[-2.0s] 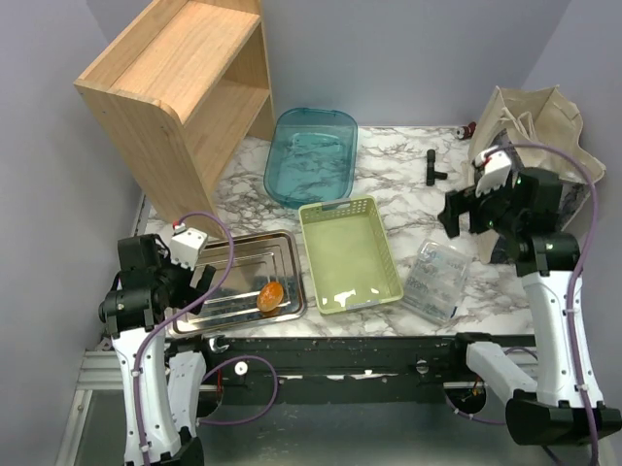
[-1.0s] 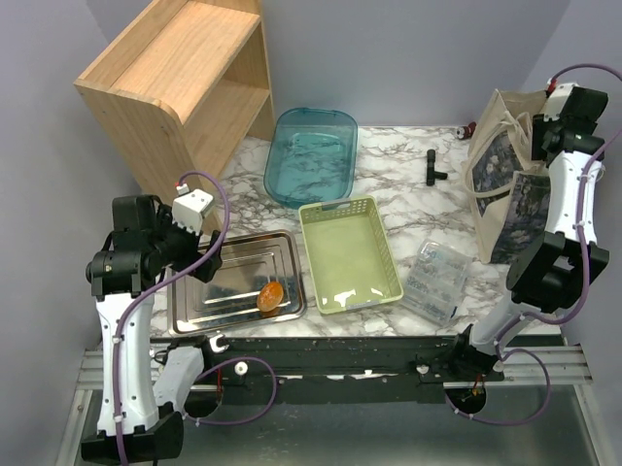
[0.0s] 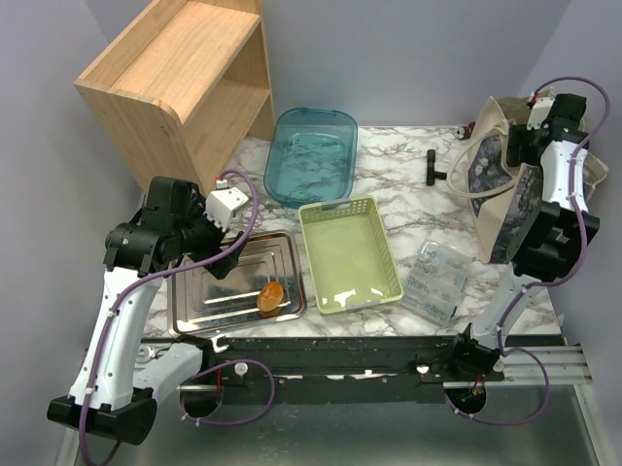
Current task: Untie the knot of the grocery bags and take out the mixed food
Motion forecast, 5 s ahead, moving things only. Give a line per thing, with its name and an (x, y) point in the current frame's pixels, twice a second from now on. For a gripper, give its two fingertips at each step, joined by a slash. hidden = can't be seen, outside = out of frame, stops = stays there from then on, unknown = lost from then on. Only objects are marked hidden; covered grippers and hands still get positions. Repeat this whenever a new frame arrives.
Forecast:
clear plastic grocery bag of food: hidden hidden (544, 140) (555, 110) (561, 78) (531, 92) (501, 114) (476, 131) (459, 138) (443, 145) (426, 151)
light green plastic basket: (350, 254) (350, 254) (350, 254) (350, 254) (353, 254) (367, 254) (380, 254) (385, 253) stops
metal tray: (236, 282) (236, 282) (236, 282) (236, 282) (236, 282) (236, 282) (236, 282) (236, 282) (227, 284) (218, 285) (209, 286)
orange-brown bread bun: (270, 296) (270, 296) (270, 296) (270, 296) (270, 296) (270, 296) (270, 296) (270, 296) (261, 298) (253, 301) (244, 303)
clear compartment box: (436, 282) (436, 282) (436, 282) (436, 282) (437, 282) (439, 282) (446, 281) stops
green and white bok choy: hidden hidden hidden (577, 104) (583, 66) (543, 82) (513, 104) (486, 122) (469, 131) (452, 139) (435, 148)
pale green cabbage: hidden hidden (540, 178) (540, 152) (547, 131) (519, 150) (496, 169) (478, 184) (463, 190) (447, 195) (432, 201)
robot's left gripper: (209, 236)/(238, 263) (212, 232)/(240, 259) (215, 232)/(244, 259) (233, 238)/(253, 272) (290, 266)/(291, 304) (312, 259)/(314, 285) (363, 232)/(366, 260) (307, 218)/(315, 250) (316, 259)/(316, 287) (306, 256)/(303, 285) (286, 260)/(282, 289)
robot's right gripper: (511, 164)/(535, 163) (533, 155)/(534, 155) (561, 115)/(562, 115) (592, 67)/(594, 67) (600, 26)/(602, 26) (556, 51)/(557, 51) (531, 82)/(532, 82) (488, 97)/(489, 96) (457, 105)/(457, 105) (457, 109)/(458, 109) (437, 121)/(437, 121)

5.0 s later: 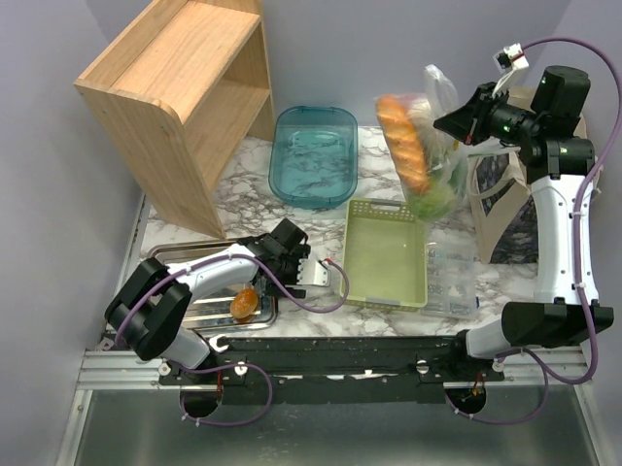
clear plastic grocery bag of food: (426, 151) (414, 153) (328, 199) (287, 256) (296, 269) (299, 274) (298, 274) (302, 269) (303, 269) (301, 271) (296, 269)
metal tray: (209, 286) (181, 289) stops
orange-brown bread bun: (244, 303) (213, 307) stops
green and white bok choy: (435, 148) (424, 150) (341, 195) (300, 253) (306, 269) (309, 276) (309, 276) (309, 268) stops
pale green cabbage: (431, 201) (421, 203) (347, 247) (299, 291) (283, 293) (277, 294) (275, 294) (277, 293) (278, 293) (278, 293) (270, 291)
robot's left gripper: (286, 260)/(282, 289) (256, 260)/(255, 290) (244, 228)/(266, 264) (227, 243)/(256, 271) (242, 255)/(260, 283) (278, 257)/(287, 284) (291, 271)/(293, 275) (265, 280)/(265, 281) (252, 259)/(259, 288) (292, 248)/(297, 271) (267, 269)/(268, 270)
robot's right gripper: (437, 121)/(437, 121) (416, 126)/(416, 126) (321, 169)/(321, 169) (283, 231)/(284, 231) (286, 237)/(310, 222) (314, 251)/(322, 233) (316, 248)/(316, 248) (340, 232)/(341, 231) (330, 227)/(339, 210) (308, 243)/(313, 225) (322, 224)/(322, 223)

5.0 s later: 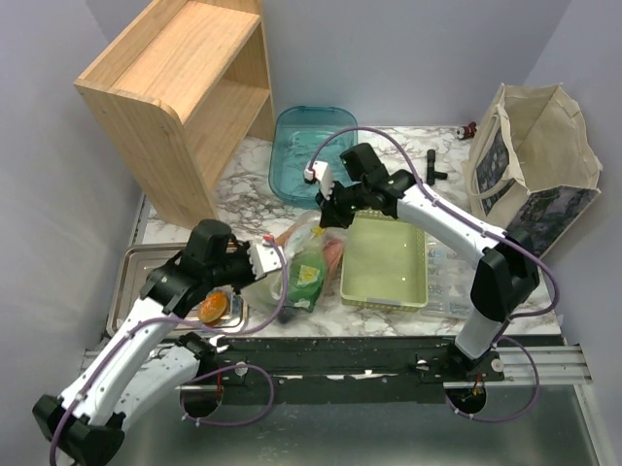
robot's left gripper: (267, 270)/(267, 271) (242, 297)/(242, 298) (251, 281)/(252, 284) (248, 294)/(248, 298) (250, 297)/(250, 303) (252, 308)/(250, 313) (280, 310)/(277, 317) (258, 232)/(271, 270) (287, 207)/(290, 213) (280, 187)/(281, 187) (279, 185)/(280, 185)
robot's right gripper: (322, 223)/(322, 223) (332, 214)/(338, 202) (322, 228)/(329, 197) (336, 258)/(334, 220) (306, 229)/(311, 190) (300, 204)/(301, 203) (299, 194)/(299, 193) (300, 200)/(300, 199) (301, 203)/(301, 202) (307, 199)/(320, 166) (281, 209)/(305, 177)

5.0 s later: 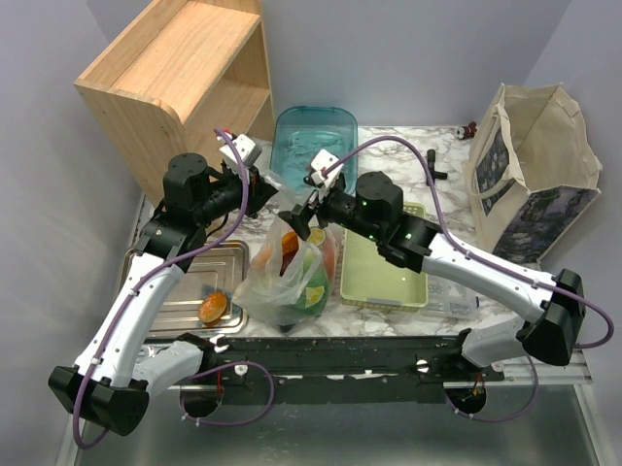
clear plastic grocery bag of food: (290, 264) (294, 261) (295, 255) (295, 257) (297, 259) (303, 259) (304, 261) (304, 263) (304, 264) (302, 263) (297, 259)
robot's left gripper: (279, 185)/(280, 185) (275, 183)/(276, 183) (270, 159)/(287, 180) (263, 219)/(276, 251) (297, 242)/(303, 255) (292, 233)/(292, 234) (287, 238)/(287, 239) (266, 332)/(266, 333) (257, 282)/(254, 328) (274, 221)/(290, 256) (253, 264)/(257, 272)
robot's right gripper: (280, 210)/(305, 178) (323, 192)/(324, 192) (327, 181)/(328, 181) (325, 194)/(327, 192) (322, 199)/(338, 180) (339, 229)/(344, 190) (317, 260)/(318, 259) (328, 265)/(328, 264) (345, 277)/(348, 237) (310, 220)/(332, 188) (348, 187)/(349, 186)

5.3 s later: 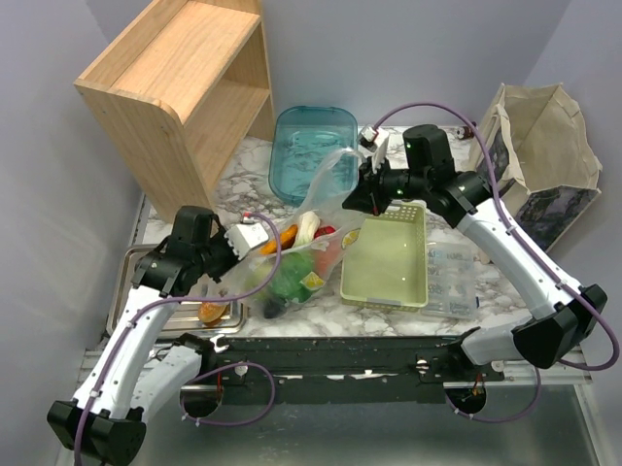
clear plastic grocery bag of food: (294, 256) (300, 260) (301, 264) (299, 270) (299, 271) (300, 266) (300, 265) (298, 268) (294, 271) stops
green and white bok choy: (295, 260) (304, 267) (307, 268) (309, 267) (309, 268) (311, 264) (304, 266) (296, 269) (294, 271) (294, 273) (294, 248)
robot's left gripper: (234, 257)/(236, 260) (276, 221)/(281, 245) (283, 302)/(281, 310) (292, 257)/(297, 281) (301, 256)/(316, 279) (308, 263)/(311, 267) (294, 274)/(294, 276) (291, 246)/(300, 268) (293, 254)/(306, 282) (294, 276)/(295, 277) (296, 267)/(296, 269)
robot's right gripper: (344, 203)/(344, 203) (339, 227)/(339, 227) (338, 225)/(339, 224) (343, 239)/(343, 239) (341, 222)/(342, 221) (345, 222)/(345, 222) (348, 222)/(349, 222) (350, 233)/(350, 232) stops

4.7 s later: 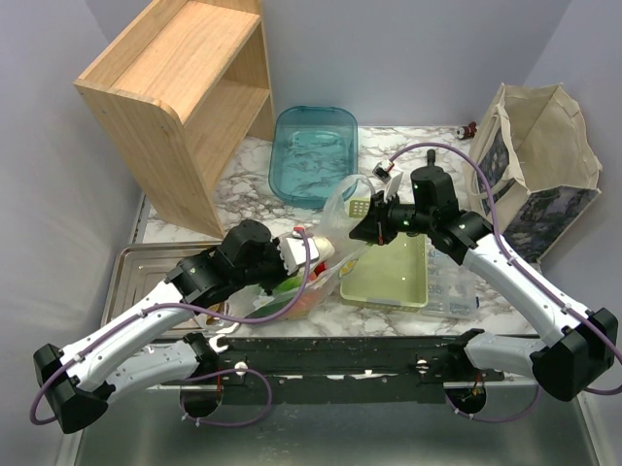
clear plastic grocery bag of food: (295, 270) (291, 276) (289, 277) (289, 277) (290, 276) (293, 274) (296, 276) (294, 283) stops
green and white bok choy: (294, 273) (294, 236) (304, 143) (303, 137) (311, 155) stops
pale green cabbage: hidden (259, 283) (261, 282) (261, 282) (261, 282) hidden (267, 290) hidden hidden hidden (302, 249)
robot's left gripper: (296, 271)/(296, 272) (296, 242)/(297, 243) (303, 90)/(305, 91) (303, 120)/(304, 120) (289, 108)/(312, 121) (299, 228)/(300, 230) (267, 330)/(265, 336) (283, 276)/(284, 294) (268, 279)/(266, 310) (284, 272)/(285, 279) (310, 246)/(313, 259)
robot's right gripper: (351, 233)/(352, 232) (352, 236)/(353, 235) (355, 242)/(355, 242) (357, 242)/(357, 242) (357, 241)/(358, 241) (354, 233)/(354, 233) (352, 237)/(352, 237) (354, 250)/(355, 249) stops

